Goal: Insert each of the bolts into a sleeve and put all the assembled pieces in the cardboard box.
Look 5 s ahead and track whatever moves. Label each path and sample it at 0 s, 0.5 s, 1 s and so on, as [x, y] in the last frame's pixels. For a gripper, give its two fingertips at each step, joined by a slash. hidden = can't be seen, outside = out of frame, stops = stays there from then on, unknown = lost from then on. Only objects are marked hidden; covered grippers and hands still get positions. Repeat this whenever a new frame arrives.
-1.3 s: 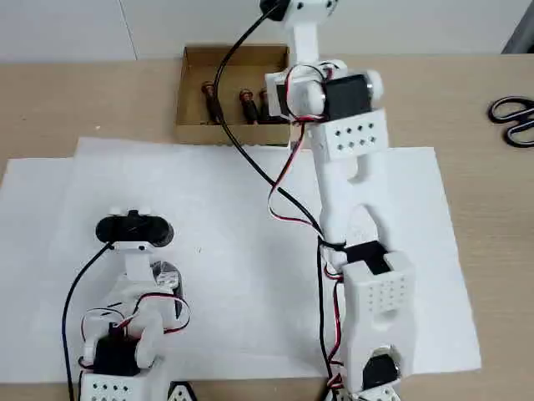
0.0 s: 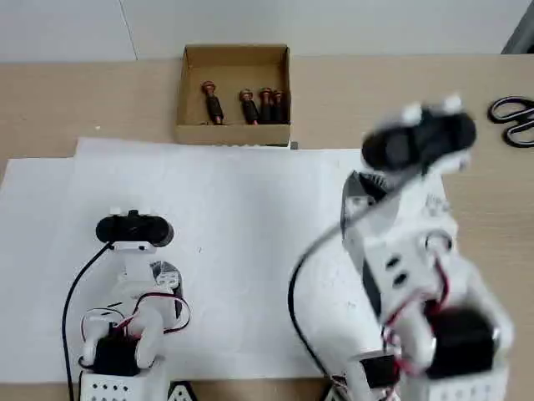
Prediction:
right gripper: [365, 176]/[355, 175] [356, 214]/[346, 213] [347, 251]/[338, 252] [353, 279]/[344, 279] [381, 292]/[373, 291] stops

